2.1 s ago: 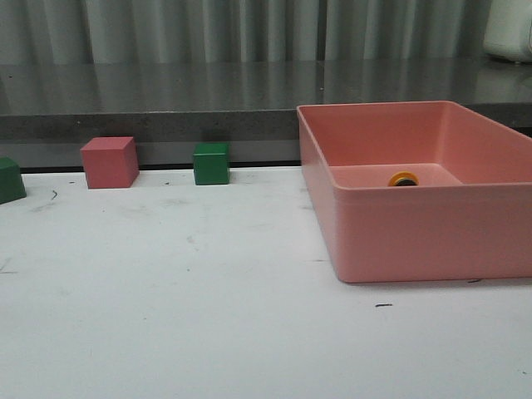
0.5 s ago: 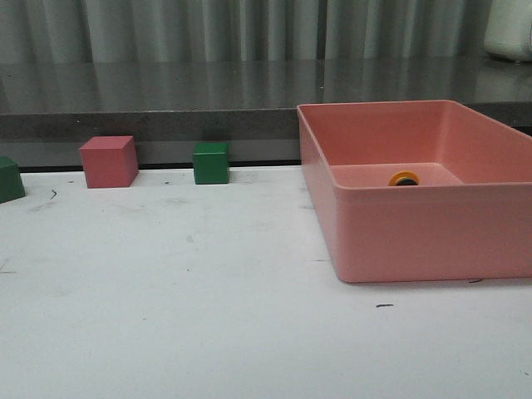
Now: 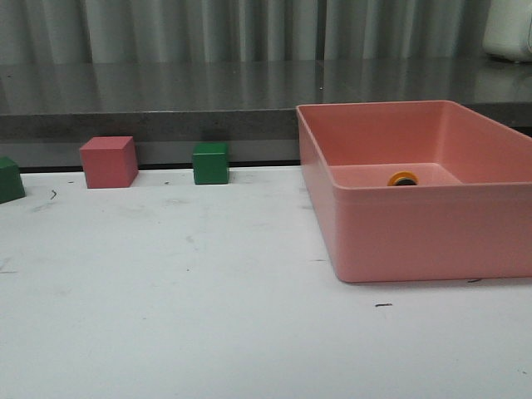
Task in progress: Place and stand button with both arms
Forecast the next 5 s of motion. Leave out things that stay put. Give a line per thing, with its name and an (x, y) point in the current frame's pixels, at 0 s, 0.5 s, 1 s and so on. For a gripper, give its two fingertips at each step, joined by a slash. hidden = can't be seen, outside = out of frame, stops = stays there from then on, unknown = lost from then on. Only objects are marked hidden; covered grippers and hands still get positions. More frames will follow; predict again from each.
yellow-capped push button: (409, 203) (409, 203) (409, 203) (409, 203) (409, 203) (409, 197) (412, 137) (361, 76) (159, 94) (138, 211) (140, 234)
robot's right gripper: outside outside outside (401, 94)/(462, 102) (386, 179)/(442, 187) (393, 210)/(434, 216) (398, 185)/(430, 190) (346, 62)/(380, 68) (125, 94)/(168, 99) (109, 231)/(150, 232) (127, 259)/(166, 261)

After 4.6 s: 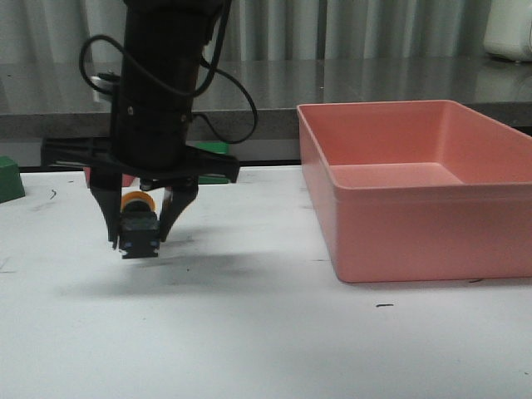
yellow-capped push button: (139, 225) (141, 235) (142, 245) stops
robot's left gripper: outside outside outside outside outside outside outside outside outside outside (41, 96)/(114, 83)
robot's right gripper: (116, 240)/(156, 242) (126, 259)/(167, 261) (97, 125)/(149, 136) outside outside outside outside stops

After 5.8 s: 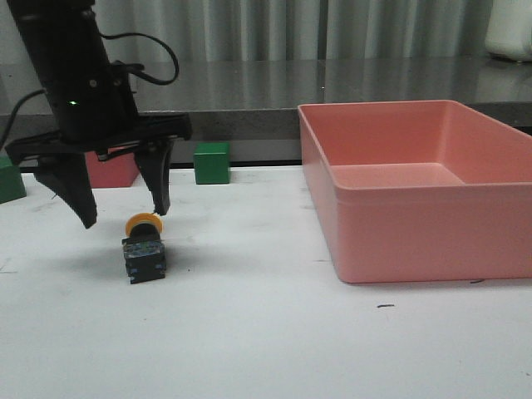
yellow-capped push button: (143, 249) (143, 249) (143, 247) (127, 173) (112, 146) (98, 148) (113, 187) (123, 214) (122, 221) stops
robot's left gripper: (101, 231)/(157, 221) (123, 266)/(174, 256) (131, 266)/(166, 259) (137, 192)/(168, 190) (86, 141)/(119, 138) (103, 157)/(130, 164) (128, 201)/(152, 209) (132, 220)/(155, 230) (132, 228)/(156, 238) (116, 195)/(155, 212) outside/(40, 48)

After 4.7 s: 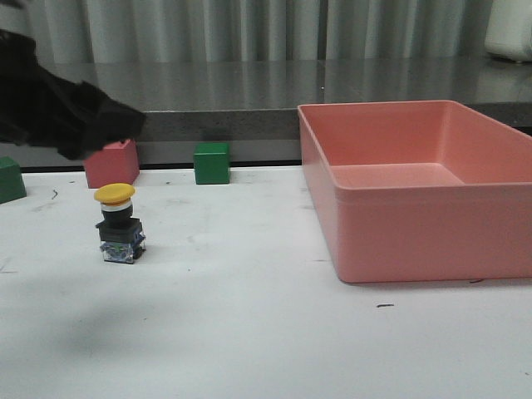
robot's left gripper: (99, 126)/(144, 143) outside outside stops

